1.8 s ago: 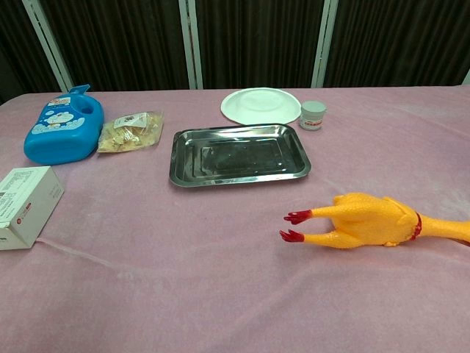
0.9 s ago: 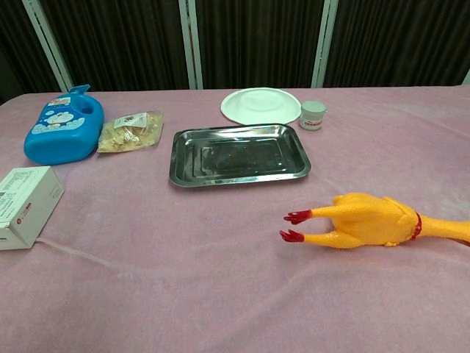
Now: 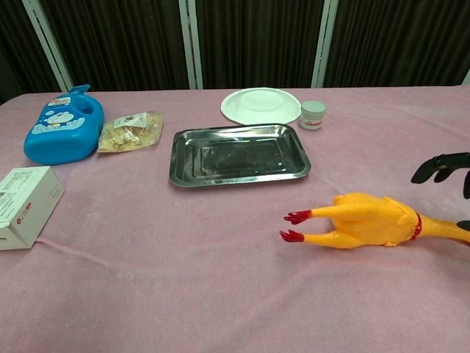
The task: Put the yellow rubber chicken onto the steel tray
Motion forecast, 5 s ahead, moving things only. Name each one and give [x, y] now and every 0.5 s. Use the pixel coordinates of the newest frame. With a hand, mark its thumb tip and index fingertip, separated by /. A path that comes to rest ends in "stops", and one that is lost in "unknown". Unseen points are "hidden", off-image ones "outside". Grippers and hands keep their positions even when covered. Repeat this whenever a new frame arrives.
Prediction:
yellow rubber chicken: [398, 224] [398, 224] [395, 222] [384, 212] [375, 187] [345, 170] [316, 164] [307, 163] [308, 162] [309, 163] [310, 156]
left robot hand: outside outside outside outside outside [56, 145]/[89, 78] [170, 172]/[201, 100] [222, 179]/[250, 111] [240, 170]/[258, 124] [244, 163]/[258, 125] [240, 170]/[256, 122]
right robot hand: [457, 224]/[412, 182] [445, 232]/[412, 198] [432, 237]/[412, 211] [421, 228]/[410, 206] [420, 206]/[408, 184] [393, 191]/[381, 167] [364, 185]/[354, 161] [355, 183]/[345, 160] [356, 183]/[346, 160] [357, 183]/[347, 160] [358, 177]/[349, 154]

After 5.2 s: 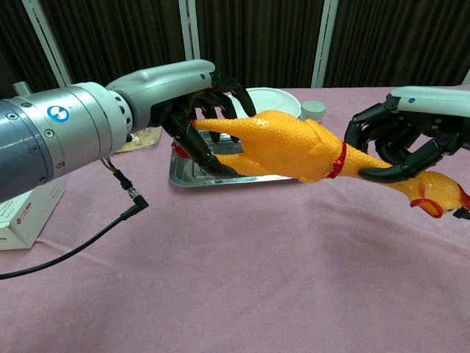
yellow rubber chicken: [311, 152] [305, 158] [307, 143] [310, 149] [300, 145] [290, 139] [287, 137] [281, 140] stops
left robot hand: [238, 174]/[255, 118] [246, 158]/[256, 126] [258, 120]/[247, 107] [261, 92]/[245, 88] [267, 107]/[248, 104] [275, 122]/[253, 100] [231, 171]/[250, 96] [240, 163]/[254, 105] [247, 154]/[248, 109] [264, 141]/[253, 97] [265, 140]/[253, 104]
right robot hand: [358, 173]/[350, 150] [352, 181]/[343, 156] [348, 168]/[341, 142] [352, 164]/[347, 143] [342, 158]/[337, 136] [333, 151]/[327, 128] [326, 148]/[322, 126] [319, 154]/[314, 131] [319, 155]/[314, 131] [321, 153]/[317, 130] [320, 150]/[316, 127]

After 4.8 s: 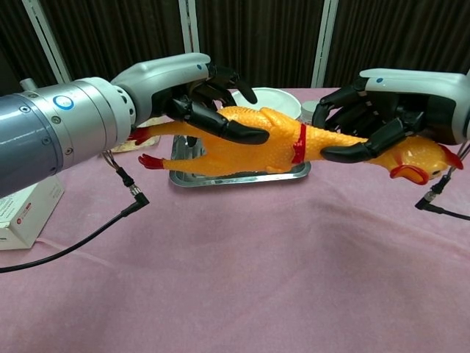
yellow rubber chicken: [280, 143] [279, 138] [278, 130] [288, 133] [305, 121] [291, 116] [255, 128] [240, 131] [246, 138] [246, 143] [246, 143]
left robot hand: [269, 135]/[256, 103] [260, 146]/[250, 107] [258, 136]/[241, 95] [251, 148]/[245, 76] [202, 110]/[196, 29] [102, 68]/[87, 3] [30, 86]/[15, 18] [10, 120]/[0, 46] [12, 123]/[0, 49] outside outside
right robot hand: [320, 152]/[316, 129] [319, 146]/[315, 124] [319, 142]/[316, 119] [329, 144]/[325, 121] [343, 131]/[340, 111] [323, 123]/[323, 106] [280, 132]/[282, 117] [261, 133]/[264, 121] [268, 142]/[264, 116] [292, 124]/[283, 91] [401, 98]/[392, 62]

